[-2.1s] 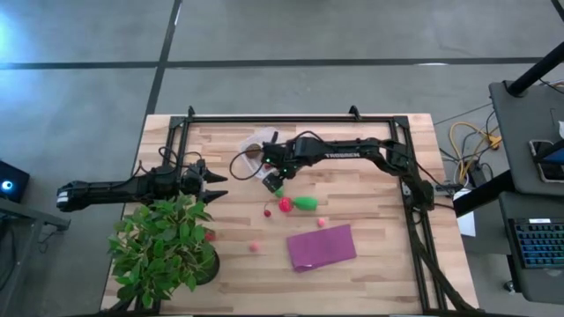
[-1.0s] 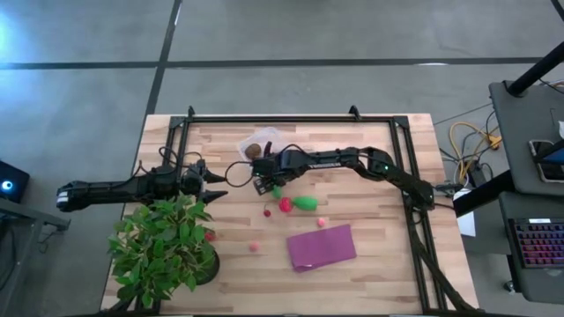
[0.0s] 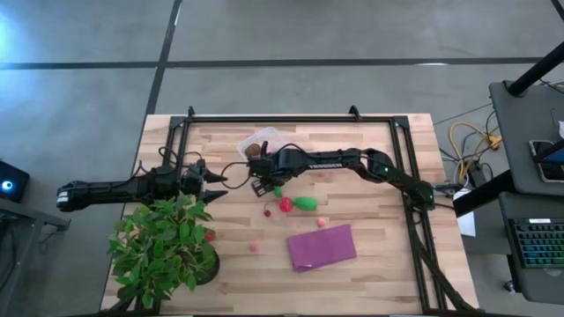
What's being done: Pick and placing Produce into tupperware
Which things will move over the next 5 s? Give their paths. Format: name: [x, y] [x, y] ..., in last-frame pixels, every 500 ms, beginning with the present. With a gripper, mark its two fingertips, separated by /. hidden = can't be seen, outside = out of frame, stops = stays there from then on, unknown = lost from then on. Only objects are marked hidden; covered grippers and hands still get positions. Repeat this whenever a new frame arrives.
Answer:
green toy cucumber: [278, 188] [279, 188] [280, 188] [280, 188] [279, 186] [276, 183] [273, 174] [266, 150] [266, 145] [262, 151] [261, 152]
robot's right gripper: [269, 184]/[276, 180] [273, 188]/[283, 181] [274, 189]/[283, 181] [275, 189]/[284, 183] [276, 188]/[282, 184] [269, 185]/[275, 180] [264, 179]/[270, 174] [263, 145]/[269, 142] [261, 148]/[267, 143] [271, 160]/[275, 147] [298, 196]/[297, 181]

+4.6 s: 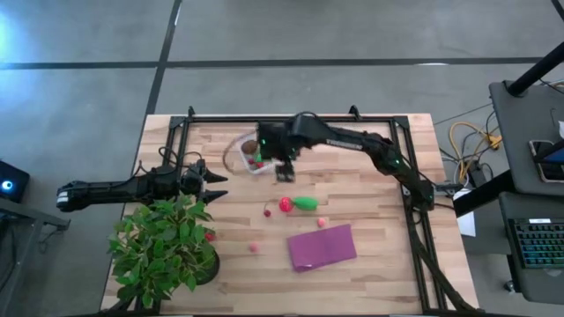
green pear-shaped fruit: [305, 203] [305, 203] [305, 203] [305, 204] [304, 205] [303, 206] [300, 205] [299, 202] [289, 193] [266, 161] [264, 144]
round red fruit: [285, 204] [285, 204] [285, 204] [285, 204] [283, 204] [278, 203] [273, 203] stops
robot's right gripper: [280, 169]/[280, 155] [307, 199]/[307, 184] [310, 205]/[312, 191] [308, 210]/[309, 196] [305, 211]/[306, 198] [302, 213]/[304, 199] [303, 209]/[305, 196] [302, 206]/[304, 194] [292, 202]/[295, 191] [269, 156]/[275, 146] [260, 151]/[266, 142]

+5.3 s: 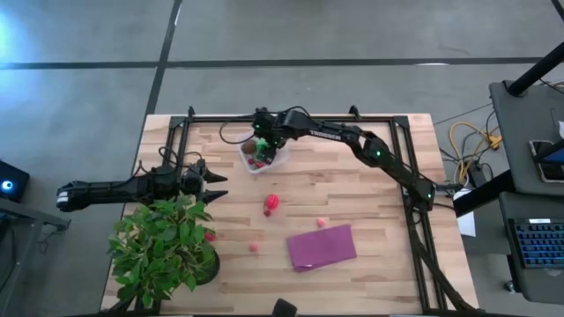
robot's right gripper: [266, 151]/[272, 141] [270, 148]/[277, 136] [306, 173]/[312, 160] [322, 208]/[332, 197] [319, 218]/[330, 209] [312, 223]/[323, 215] [312, 224]/[323, 216] [313, 224]/[323, 217] [316, 224]/[324, 218] stops

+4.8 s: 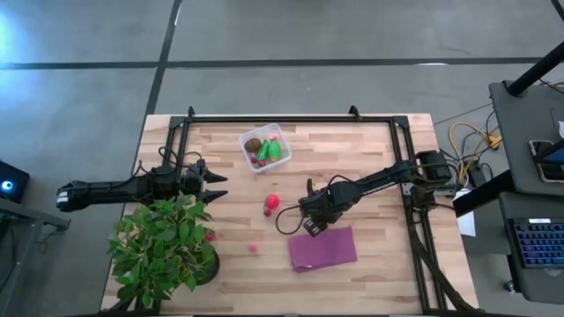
robot's right gripper: [320, 225]/[325, 220] [324, 225]/[330, 220] [326, 178]/[332, 174] [283, 130]/[288, 126] [271, 141]/[276, 138] [266, 147]/[273, 141] [277, 160]/[279, 147] [290, 181]/[291, 166] [286, 203]/[282, 189] [274, 211]/[268, 197] [274, 214]/[266, 196]

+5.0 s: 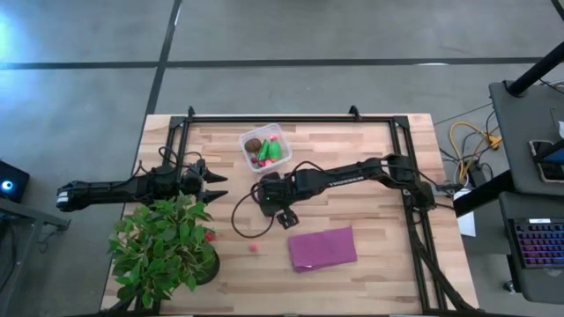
round red fruit: hidden hidden hidden hidden [271, 202] [271, 202] [271, 201] [270, 201] [269, 200] [267, 193] [264, 164]
robot's right gripper: [274, 214]/[266, 196] [274, 210]/[267, 193] [273, 211]/[266, 194] [272, 208]/[266, 191] [277, 208]/[271, 191] [275, 208]/[269, 191] [275, 207]/[270, 190] [273, 206]/[269, 192] [271, 205]/[267, 191] [270, 199]/[268, 185] [266, 171]/[269, 156]

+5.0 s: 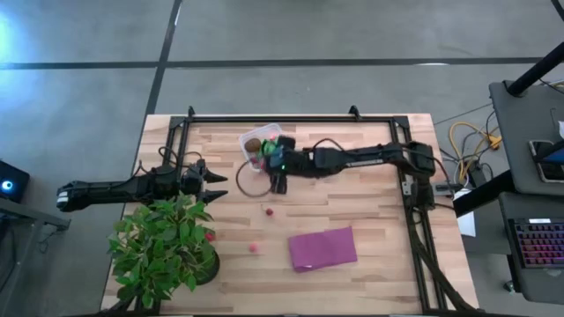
round red fruit: [264, 164] [279, 144] [266, 150] [255, 155] stops
robot's right gripper: [266, 171]/[269, 156] [277, 151]/[284, 140] [274, 158]/[282, 145] [272, 204]/[272, 186] [271, 216]/[272, 203] [270, 220]/[271, 207] [266, 218]/[268, 206] [267, 216]/[269, 207] [268, 215]/[269, 209] [268, 214]/[269, 210] [266, 207]/[267, 203]

